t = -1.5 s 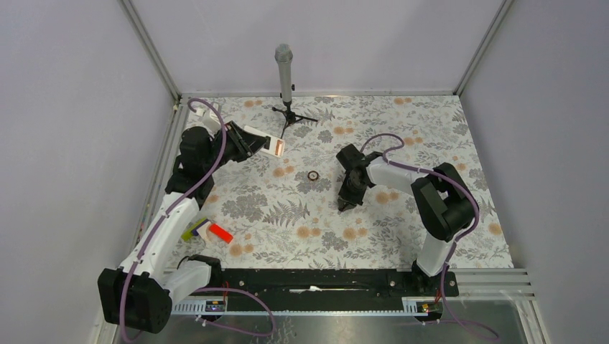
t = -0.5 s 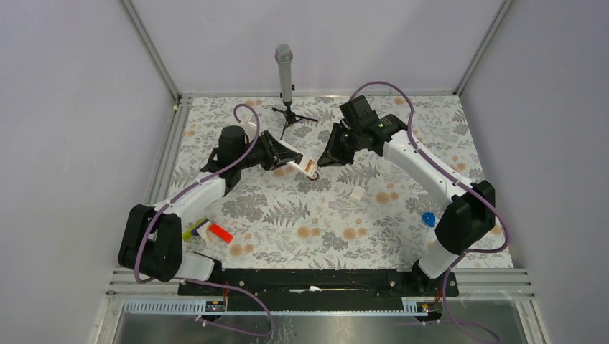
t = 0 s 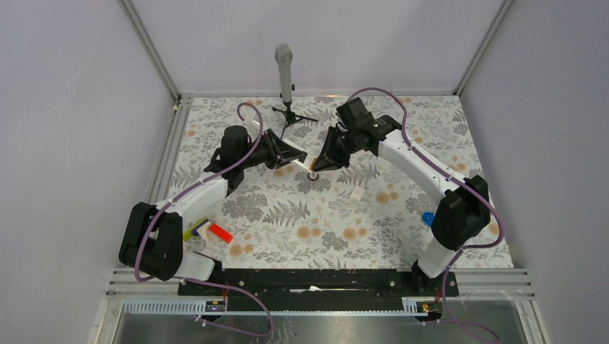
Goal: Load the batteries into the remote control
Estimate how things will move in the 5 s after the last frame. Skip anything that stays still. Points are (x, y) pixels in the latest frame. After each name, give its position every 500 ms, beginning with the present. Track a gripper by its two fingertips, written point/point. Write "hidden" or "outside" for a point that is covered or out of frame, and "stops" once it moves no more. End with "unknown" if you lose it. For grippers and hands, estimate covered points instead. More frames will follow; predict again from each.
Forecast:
copper and black battery: (313, 164) (313, 164) (312, 165) (312, 167) (311, 169) (312, 172) (313, 176) stops
robot's left gripper: (301, 155)/(303, 153) (300, 155)/(302, 153) (301, 156)/(302, 155) (301, 157)/(303, 156) (301, 158)/(302, 157) (300, 153)/(301, 151) (305, 166)/(307, 163) stops
robot's right gripper: (314, 168)/(316, 169) (313, 171)/(316, 173) (313, 168)/(316, 170) (311, 172)/(314, 174) (310, 171)/(316, 175) (308, 162)/(328, 178) (309, 154)/(326, 166) (306, 166)/(318, 170) (309, 177)/(321, 176) stops

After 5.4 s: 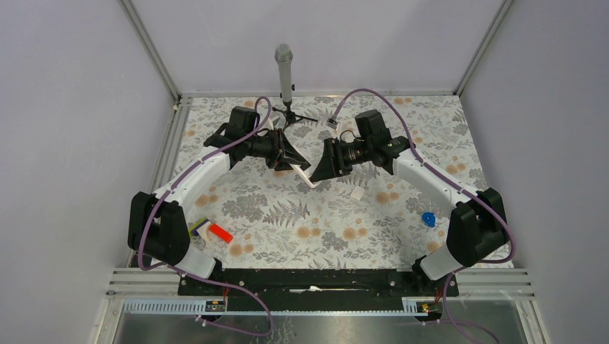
white remote control: (303, 169) (302, 165) (302, 159) (303, 153) (305, 151) (306, 150) (305, 147) (302, 143) (295, 141) (280, 140) (276, 143)
copper and black battery: (315, 179) hidden hidden hidden (319, 163) (318, 160) (318, 157) (314, 154) (307, 151) (294, 151) (289, 152)
robot's left gripper: (305, 166)/(307, 163) (305, 165)/(307, 162) (308, 157)/(309, 153) (309, 146)/(310, 142) (309, 151)/(310, 148) (306, 146)/(307, 143) (306, 145)/(307, 142) (302, 142)/(303, 140) (294, 139)/(295, 138) (279, 140)/(282, 139) (275, 141)/(278, 140)
robot's right gripper: (311, 180)/(317, 178) (311, 179)/(317, 178) (313, 170)/(319, 167) (316, 159)/(322, 154) (314, 155)/(325, 150) (314, 160)/(323, 157) (315, 162)/(317, 161) (312, 159)/(319, 159) (323, 148)/(338, 150) (354, 160)/(371, 164) (370, 187)/(376, 188)

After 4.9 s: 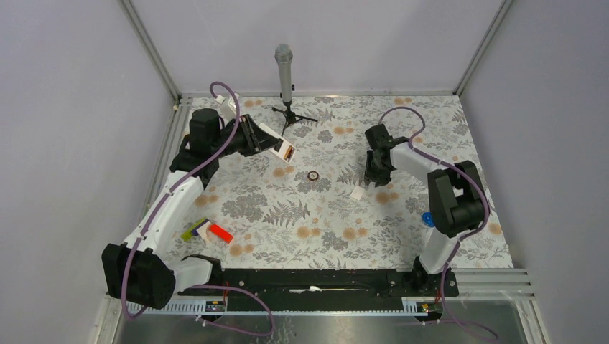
white remote control: (276, 143) (275, 143) (270, 141) (266, 139) (265, 138) (263, 137) (263, 137) (263, 137) (263, 137) (263, 137) (273, 145)
copper and black battery: (289, 152) (288, 153) (284, 150) (281, 148) (279, 146) (277, 146) (277, 145) (277, 145) (277, 145) (277, 145) (286, 154)
robot's left gripper: (276, 141)/(279, 140) (274, 143)/(277, 142) (271, 140)/(273, 139) (267, 138)/(270, 137) (265, 136)/(267, 135) (263, 136)/(265, 135) (262, 135)/(264, 134) (262, 135)/(265, 134) (262, 135)/(264, 134) (262, 135)/(264, 134) (267, 138)/(269, 137)
robot's right gripper: (369, 184)/(376, 185) (360, 192)/(366, 192) (359, 190)/(374, 187) (362, 198)/(371, 195) (349, 195)/(358, 192) (341, 194)/(358, 187) (339, 191)/(357, 185) (338, 191)/(354, 184) stops

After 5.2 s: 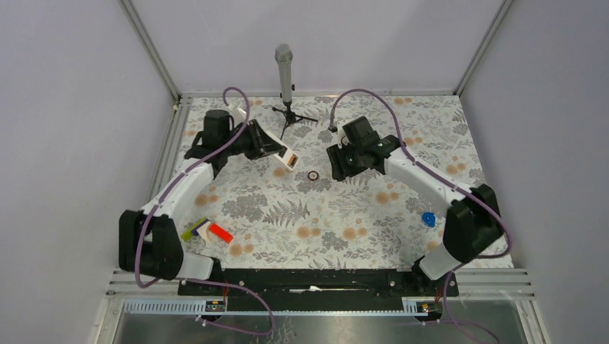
white remote control: (281, 150) (304, 161) (306, 163) (306, 163) (305, 166) stops
copper and black battery: (293, 160) (317, 172) hidden hidden hidden hidden hidden hidden hidden hidden hidden
robot's left gripper: (281, 149)/(284, 148) (309, 159)/(311, 157) (312, 160)/(313, 159) (311, 160)/(313, 158) (309, 164)/(311, 163) (309, 163)/(311, 162) stops
robot's right gripper: (334, 177)/(346, 171) (323, 182)/(333, 172) (319, 184)/(329, 174) (319, 182)/(329, 172) (319, 181)/(329, 171) (316, 184)/(326, 174) stops

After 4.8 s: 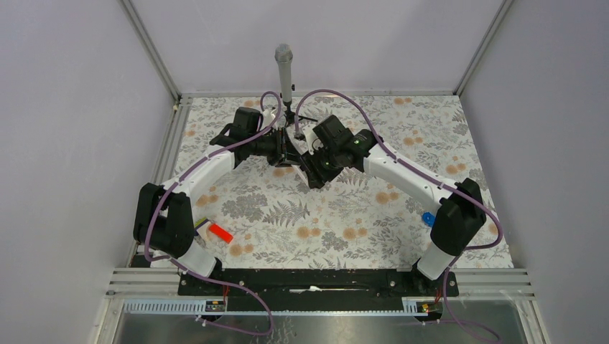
white remote control: (302, 166) (301, 168) (301, 168) (300, 168) (295, 171) (275, 167) (256, 156) (249, 152) (251, 153) (275, 165) (295, 168)
copper and black battery: hidden hidden hidden hidden hidden (288, 174) (271, 162) (264, 157) (267, 158) (289, 172) (310, 176)
robot's left gripper: (304, 164)/(307, 163) (305, 166)/(307, 165) (305, 166)/(307, 165) (304, 166)/(306, 164) (299, 168)/(301, 166) (273, 167)/(276, 165) (256, 155)/(258, 153) (248, 151)/(250, 149) (248, 151)/(249, 149) (271, 165)/(273, 164) (303, 164)/(306, 162)
robot's right gripper: (311, 185)/(322, 176) (313, 186)/(323, 178) (312, 187)/(323, 178) (311, 187)/(323, 177) (307, 184)/(324, 173) (328, 197)/(346, 185) (333, 217)/(340, 197) (333, 227)/(336, 207) (331, 223)/(333, 210) (333, 210)/(337, 197) (335, 183)/(342, 170)

